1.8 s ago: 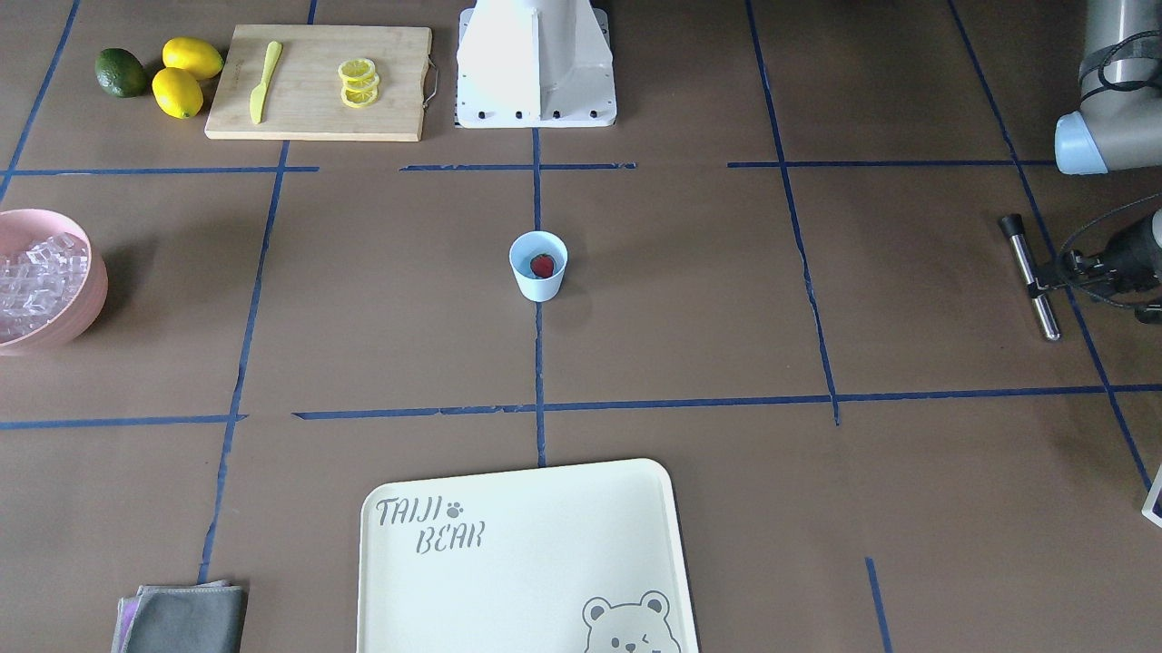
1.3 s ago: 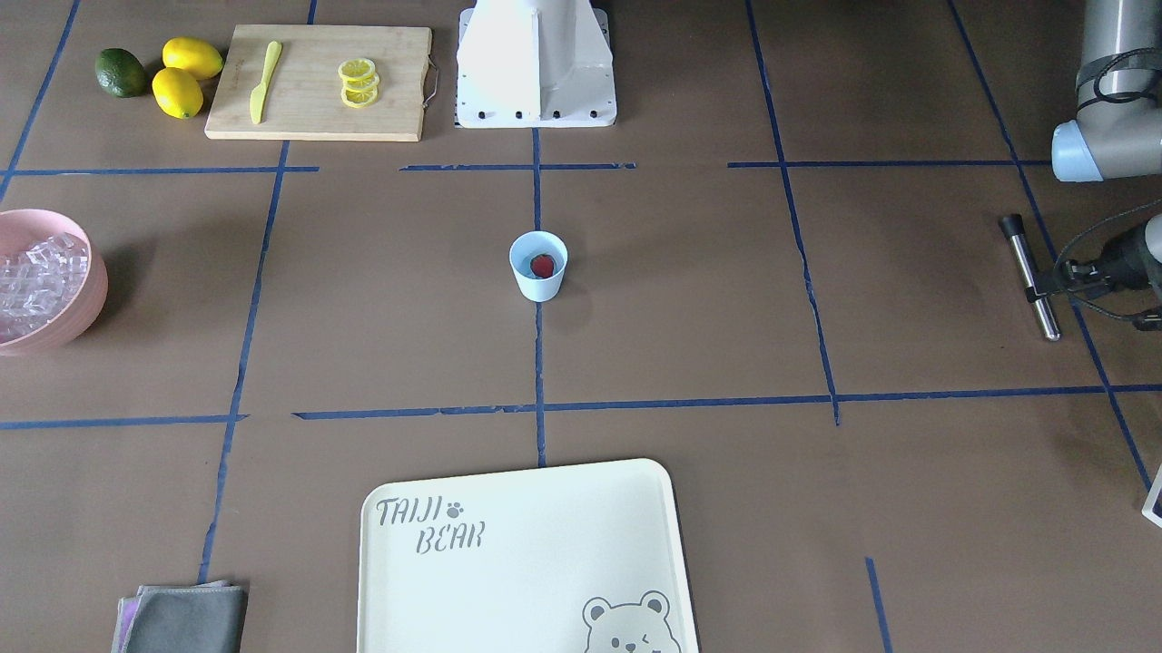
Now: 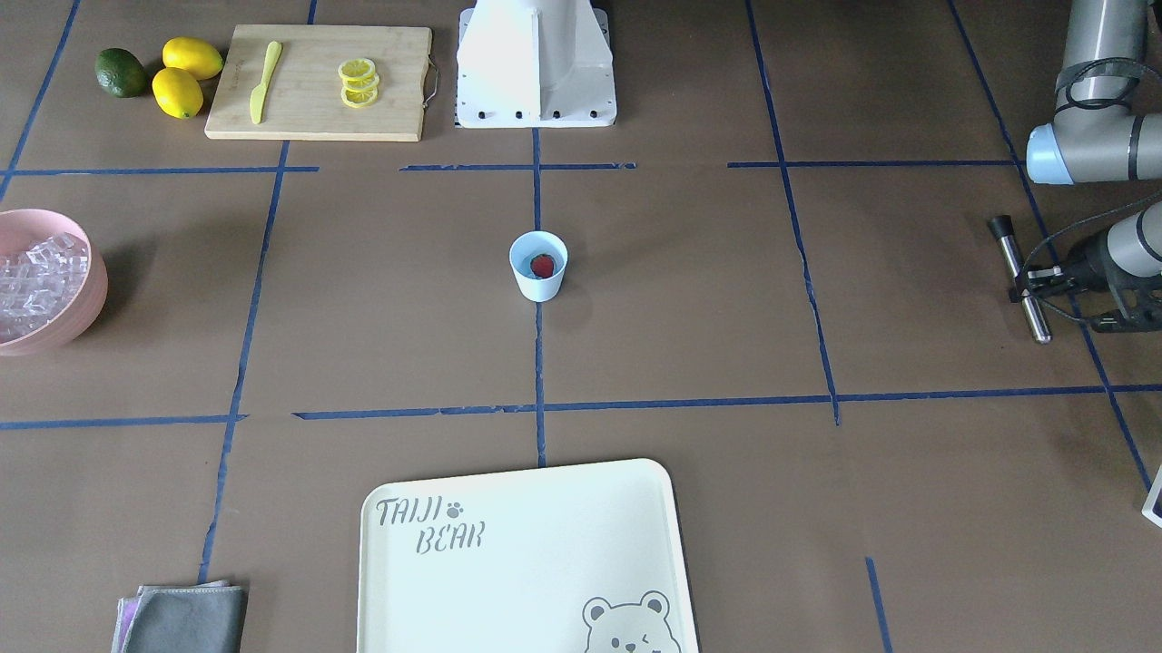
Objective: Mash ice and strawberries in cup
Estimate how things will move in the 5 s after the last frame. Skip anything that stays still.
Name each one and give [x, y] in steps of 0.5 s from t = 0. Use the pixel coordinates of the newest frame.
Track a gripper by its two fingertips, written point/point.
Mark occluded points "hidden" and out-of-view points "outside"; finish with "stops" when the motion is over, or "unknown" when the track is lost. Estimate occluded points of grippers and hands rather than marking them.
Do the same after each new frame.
steel muddler with black tip: [1020, 278] [895, 252] [770, 227] [661, 214] [567, 214] [545, 219] [538, 226] [532, 232] [530, 234] [518, 219] [523, 220]
robot's left gripper: [1026, 296]/[1010, 296] [976, 293]/[959, 289] [828, 249]/[810, 239] [641, 220]/[622, 205] [557, 226]/[538, 211] [547, 247]/[528, 232] [532, 238]/[514, 223] [528, 239]/[511, 224] [528, 242]/[511, 228] [520, 235]/[503, 221] [508, 215]/[490, 199]

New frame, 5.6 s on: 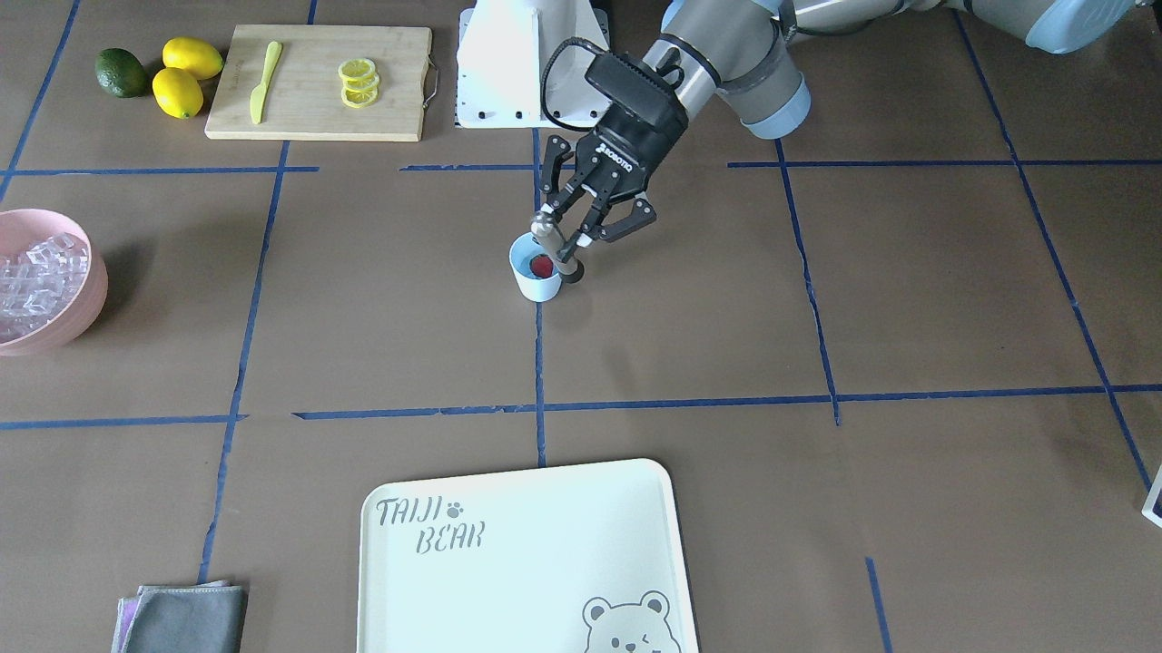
steel muddler with black tip: [557, 250] [725, 243] [893, 236] [1026, 232] [1030, 241] [1031, 249] [1031, 256] [1033, 260] stops
robot's left gripper: [554, 261]/[534, 245] [731, 321]/[709, 309] [955, 282]/[932, 274] [1040, 245]/[1019, 244] [1043, 248]/[1023, 250] [1041, 271]/[1021, 272] [1042, 275]/[1022, 278] [1033, 276]/[1014, 278] [1032, 275]/[1008, 277] [1048, 265]/[983, 268] [1100, 206]/[1028, 198]

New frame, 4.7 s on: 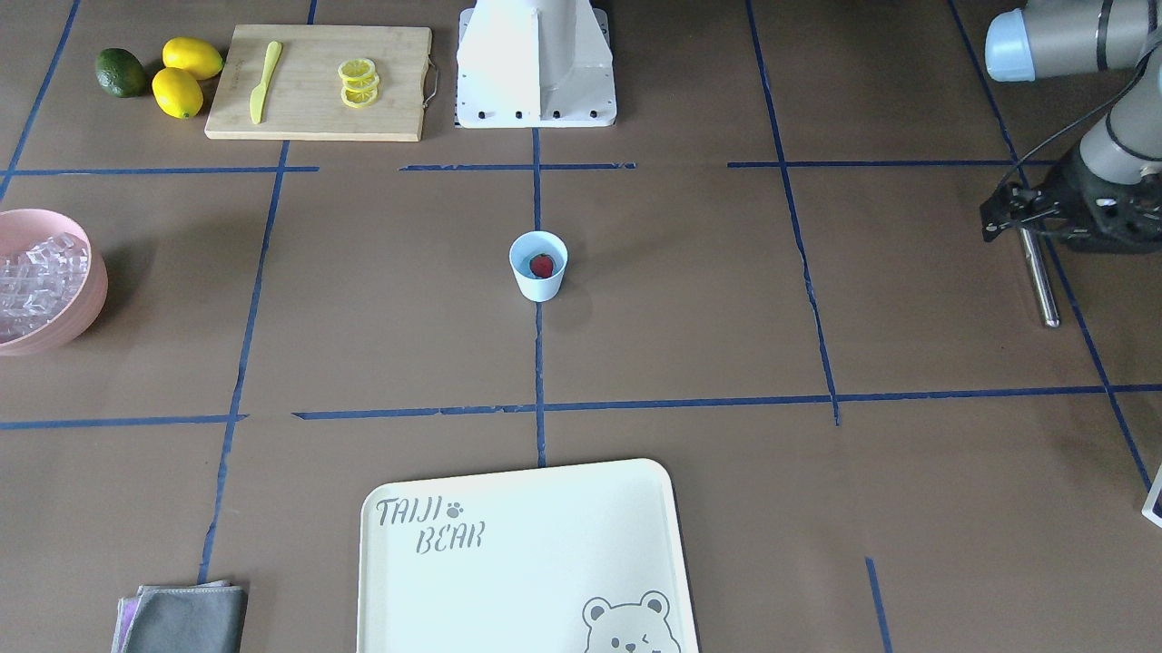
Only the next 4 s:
robot's left gripper: [1054, 241]/[986, 239] [1154, 188]/[1080, 176] outside/[1137, 148] outside/[1146, 148] outside outside outside outside outside

